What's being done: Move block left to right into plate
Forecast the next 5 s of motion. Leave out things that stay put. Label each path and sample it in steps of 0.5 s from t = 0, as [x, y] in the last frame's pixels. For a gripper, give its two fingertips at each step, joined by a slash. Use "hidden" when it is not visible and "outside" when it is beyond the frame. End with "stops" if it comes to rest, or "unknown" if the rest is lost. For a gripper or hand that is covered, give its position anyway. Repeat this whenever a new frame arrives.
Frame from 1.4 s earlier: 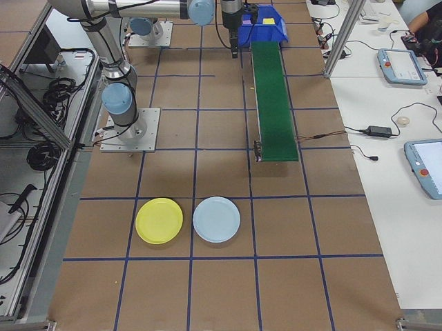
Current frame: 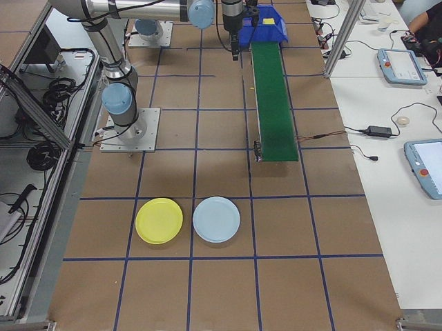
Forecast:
purple block: hidden hidden hidden hidden hidden [266, 39] [265, 46] [265, 51] [265, 55] [266, 59] [266, 63]
robot's left gripper: [250, 11]/[252, 20] [248, 27]/[248, 33] [248, 29]/[248, 32] [256, 12]/[256, 15] [263, 22]/[264, 25] [263, 41]/[264, 49] [263, 39]/[264, 48] [263, 16]/[265, 25] [265, 16]/[268, 25] [267, 21]/[268, 30] [269, 30]/[269, 34]
robot's right gripper: [233, 48]/[233, 61] [232, 49]/[233, 62] [232, 49]/[232, 63] [231, 50]/[232, 63] [231, 50]/[232, 63] [232, 49]/[232, 62] [237, 54]/[237, 68] [252, 61]/[252, 78] [267, 60]/[268, 78] [274, 63]/[275, 80] [276, 68]/[276, 86]

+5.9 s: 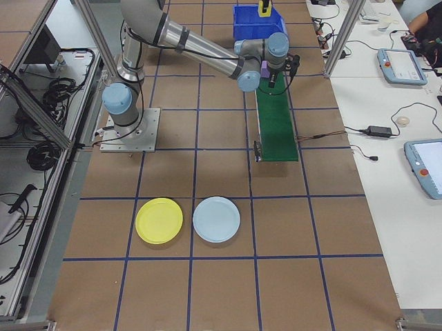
purple block: [267, 70] [267, 74] [268, 78] [268, 82] [268, 86] [270, 91] [272, 96] [257, 139] [240, 184] [229, 213] [227, 217]
yellow block: [264, 9] [264, 22] [264, 32] [265, 38] [266, 45] hidden hidden hidden [268, 64] [268, 67] hidden
robot's left gripper: [264, 12]/[265, 16] [261, 23]/[261, 27] [265, 38]/[266, 45] [264, 40]/[265, 50] [259, 20]/[260, 30] outside/[245, 4] outside outside stops
robot's right gripper: [276, 69]/[271, 87] [278, 69]/[273, 86] [278, 71]/[273, 88] [278, 73]/[272, 90] [277, 80]/[272, 96] [275, 92]/[273, 98] [276, 95]/[277, 101] [268, 131]/[272, 138] [238, 184]/[244, 195] [224, 206]/[233, 227] [214, 210]/[219, 233]

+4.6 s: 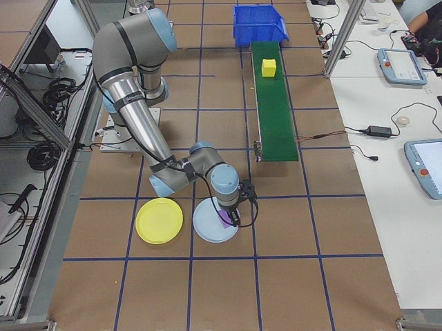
yellow block: [269, 68] hidden hidden hidden [270, 86] [271, 91] [272, 96] [272, 101] [265, 113] [229, 148] [193, 184]
robot's right gripper: [221, 208]/[229, 229] [215, 205]/[218, 227] [244, 146]/[247, 166] [265, 103]/[264, 121] [277, 82]/[273, 100] [279, 86]/[275, 103] [278, 86]/[274, 104] [270, 98]/[269, 107] [269, 112]/[271, 118] [251, 155]/[256, 164] [194, 200]/[194, 212]

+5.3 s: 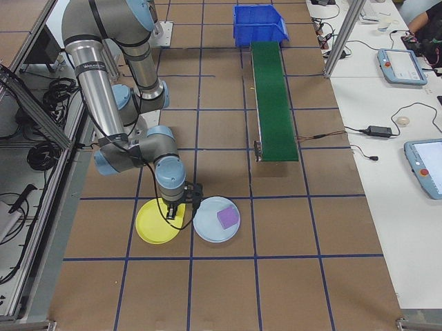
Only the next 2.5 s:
robot's right gripper: [168, 203]/[164, 222] [159, 199]/[153, 222] [178, 195]/[174, 218] [228, 142]/[228, 162] [244, 85]/[244, 100] [242, 51]/[241, 65]

